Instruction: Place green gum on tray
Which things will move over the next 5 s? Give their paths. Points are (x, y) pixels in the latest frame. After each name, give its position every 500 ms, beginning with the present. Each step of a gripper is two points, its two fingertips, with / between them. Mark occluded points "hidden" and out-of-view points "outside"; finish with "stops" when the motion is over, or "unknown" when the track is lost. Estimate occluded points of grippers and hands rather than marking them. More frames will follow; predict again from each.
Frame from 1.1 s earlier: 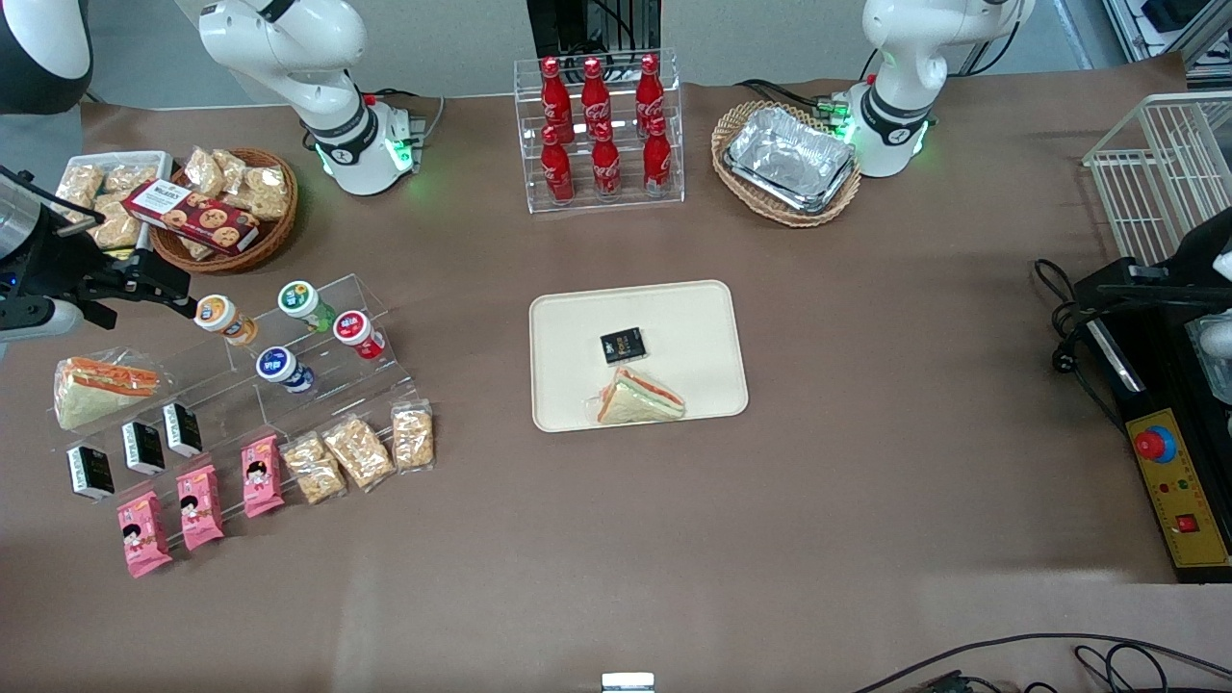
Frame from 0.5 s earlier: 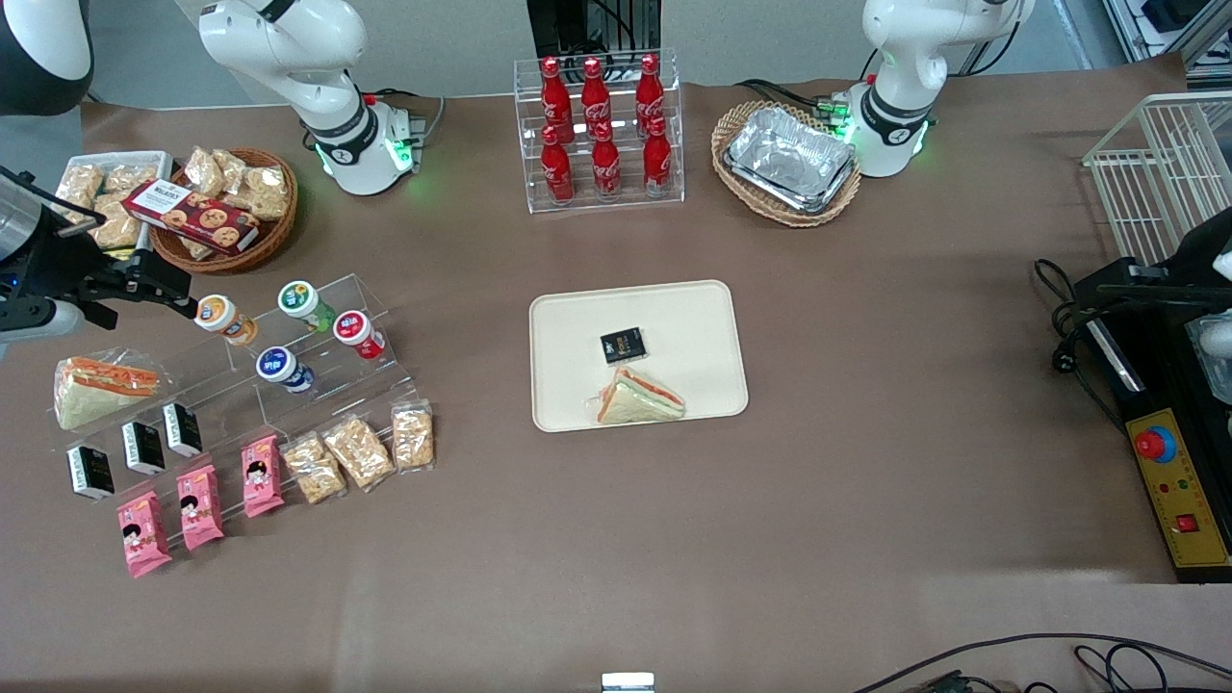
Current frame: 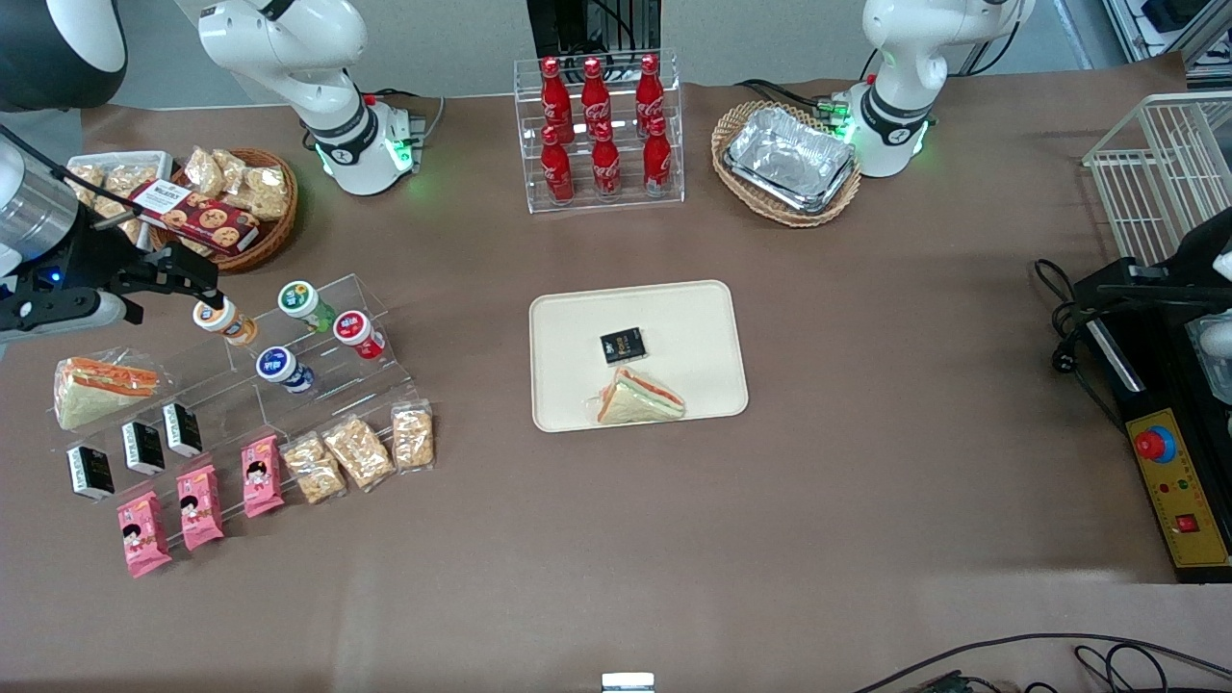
green gum bottle: (306, 304) (306, 304) (306, 304) (306, 304) (306, 304) (306, 304) (306, 304) (306, 304) (322, 250) (390, 216) (523, 234)
gripper: (147, 317)/(220, 303) (188, 297)/(255, 285) (231, 294)/(292, 283) (256, 301)/(313, 291) (269, 301)/(324, 292) (276, 303)/(327, 295) (288, 304)/(321, 299) (288, 303)/(322, 297) (283, 237)/(325, 224) (359, 191)/(402, 183) (504, 218)/(543, 219)

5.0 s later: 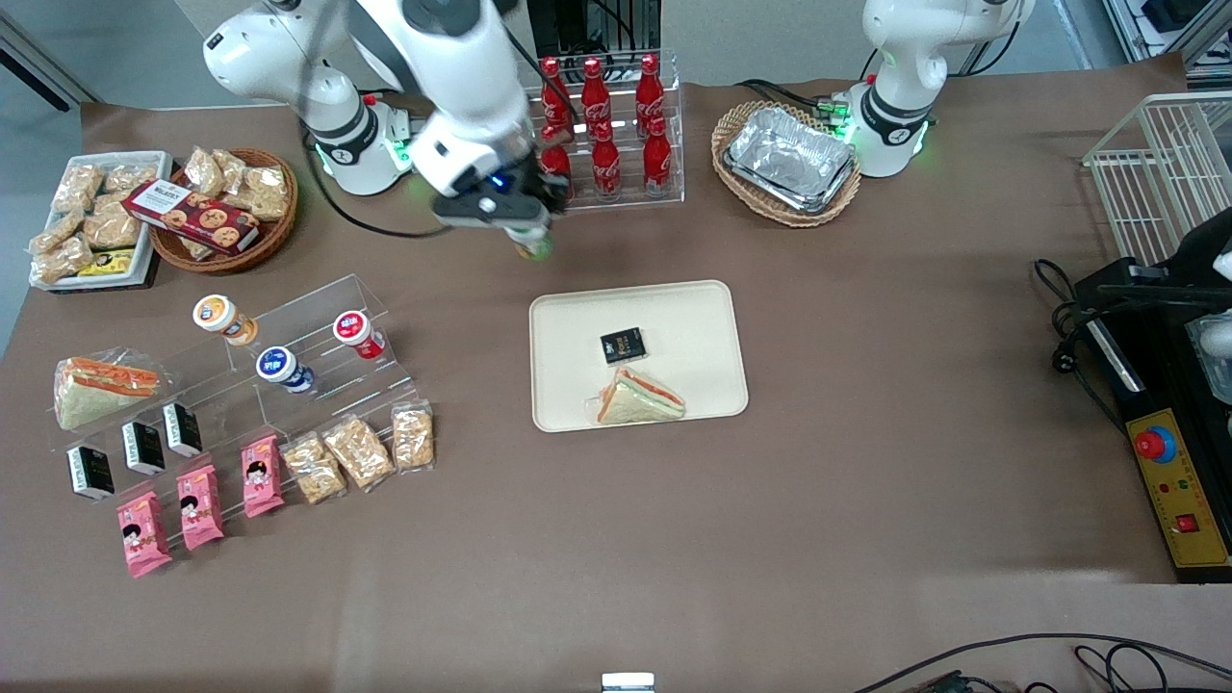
green gum bottle: (529, 235) (590, 283) (606, 298) (591, 312) (578, 323) stops
gripper: (509, 221)/(548, 222) (574, 274)/(607, 278) (592, 289)/(622, 293) (578, 300)/(608, 304) (562, 314)/(592, 317) (553, 310)/(601, 315) (551, 311)/(600, 315) (530, 260)/(588, 263) (449, 218)/(519, 212) (288, 273)/(364, 266) (154, 311)/(231, 303)

